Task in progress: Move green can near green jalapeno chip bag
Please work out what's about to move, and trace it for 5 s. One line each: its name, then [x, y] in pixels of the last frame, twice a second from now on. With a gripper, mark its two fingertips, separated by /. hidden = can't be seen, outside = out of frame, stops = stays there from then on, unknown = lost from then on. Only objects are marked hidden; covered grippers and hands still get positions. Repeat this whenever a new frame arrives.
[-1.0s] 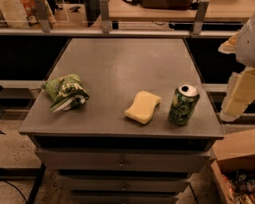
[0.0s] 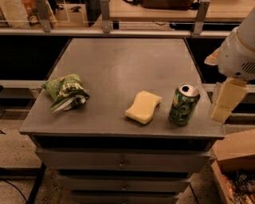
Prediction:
green soda can: [184, 104] [184, 104] [184, 104] [183, 104] [183, 103] [179, 98] [170, 81] [160, 65] [148, 49] [130, 55] [116, 69]
robot gripper: [215, 123]/[206, 62] [206, 125]/[196, 70] [197, 124]/[188, 73] [191, 119]/[185, 79] [185, 114]/[182, 85] [178, 104]/[177, 83] [168, 87]/[168, 69] [158, 70]/[159, 54] [145, 54]/[147, 39] [128, 61]/[130, 45] [115, 74]/[117, 58]

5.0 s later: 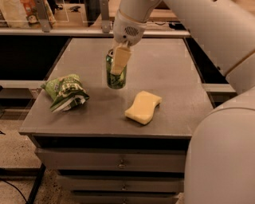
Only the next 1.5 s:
green soda can: [116, 69] [112, 77] [110, 79] [110, 79]
robot gripper: [115, 74]/[117, 58] [111, 81]/[113, 66] [109, 84]/[109, 64] [108, 85]/[108, 62]

